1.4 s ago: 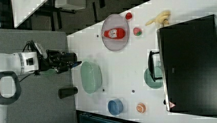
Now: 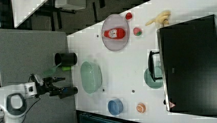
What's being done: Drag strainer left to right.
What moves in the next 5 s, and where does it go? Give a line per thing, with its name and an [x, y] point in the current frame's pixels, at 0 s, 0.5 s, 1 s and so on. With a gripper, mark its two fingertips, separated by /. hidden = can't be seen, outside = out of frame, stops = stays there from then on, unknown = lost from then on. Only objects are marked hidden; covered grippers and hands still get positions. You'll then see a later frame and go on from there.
green oval strainer: [91, 77] [91, 77] [91, 77] [93, 76] [96, 75] [99, 74] [107, 74] [116, 74] [124, 74] [129, 73] [130, 73]
black robot gripper: [67, 88]/[65, 78] [79, 85]/[78, 74] [91, 81]/[90, 70] [97, 81]/[95, 68] [100, 81]/[99, 67] [103, 81]/[102, 66] [112, 81]/[112, 66] [122, 82]/[122, 66] [131, 82]/[131, 65] [138, 82]/[138, 64] [121, 82]/[118, 65]

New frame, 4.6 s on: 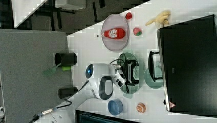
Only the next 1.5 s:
black robot gripper: [139, 82]/[139, 64] [119, 82]/[116, 65] [99, 82]/[92, 66] [88, 82]/[79, 67]

